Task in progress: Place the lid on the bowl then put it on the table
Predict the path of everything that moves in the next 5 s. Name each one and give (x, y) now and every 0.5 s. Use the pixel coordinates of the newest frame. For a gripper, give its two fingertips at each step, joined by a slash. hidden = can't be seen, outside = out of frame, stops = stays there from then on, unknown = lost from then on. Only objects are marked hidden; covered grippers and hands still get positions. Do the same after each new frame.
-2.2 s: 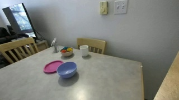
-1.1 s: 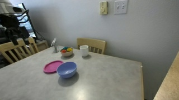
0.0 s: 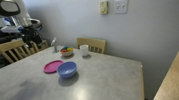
pink plastic lid: (53, 67) (53, 67) (53, 67) (53, 67) (53, 67) (53, 67) (53, 67) (52, 67) (52, 67) (49, 68) (50, 65)
gripper: (40, 48)/(31, 48) (47, 52)/(39, 51) (46, 59)/(39, 57) (45, 60)/(38, 58) (49, 63)/(40, 61) (48, 64)/(40, 63) (50, 67)/(43, 65) (48, 66)/(45, 66) (47, 65)/(46, 65) (44, 65)/(44, 65) (42, 61)/(41, 61)

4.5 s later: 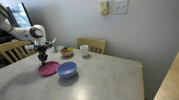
pink plastic lid: (49, 68) (50, 65) (51, 62) (52, 60) (58, 64) (63, 67) (66, 67) (66, 66) (66, 67) stops
gripper: (44, 65)/(44, 65) (41, 61)/(41, 61) (40, 57)/(39, 57) (48, 57)/(48, 57) (55, 61)/(54, 61) (58, 63)/(58, 63) (61, 62)/(60, 62) (61, 62)/(61, 62) (61, 63)/(60, 63) (61, 64)/(59, 64) (55, 64)/(52, 63)

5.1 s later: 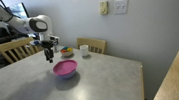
pink plastic lid: (65, 67) (65, 67) (65, 67) (65, 67) (65, 67) (65, 67) (65, 67) (65, 67) (66, 68) (65, 71) (65, 71)
gripper: (52, 62)/(48, 61) (42, 59)/(38, 55) (37, 58)/(33, 54) (37, 60)/(33, 56) (40, 61)/(36, 58) (51, 59)/(48, 57) (57, 63)/(55, 61) (60, 64)/(57, 63) (60, 64)/(59, 63) stops

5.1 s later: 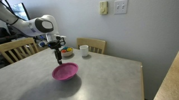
pink plastic lid: (65, 71) (65, 71) (65, 71) (65, 71) (65, 72) (65, 72) (65, 71) (63, 67) (60, 64) (59, 65) (59, 67)
gripper: (61, 64)/(60, 63) (62, 66)/(59, 64) (61, 67)/(60, 65) (61, 67)/(60, 66) (61, 67)/(60, 66) (61, 66)/(61, 66) (62, 65)/(62, 65) (58, 60)/(58, 60) (53, 52)/(53, 52) (50, 48)/(49, 48) (49, 48)/(48, 48)

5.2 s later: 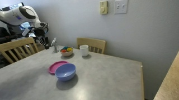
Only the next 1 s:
gripper: (48, 49)/(47, 49) (44, 47)/(41, 48) (42, 46)/(38, 47)

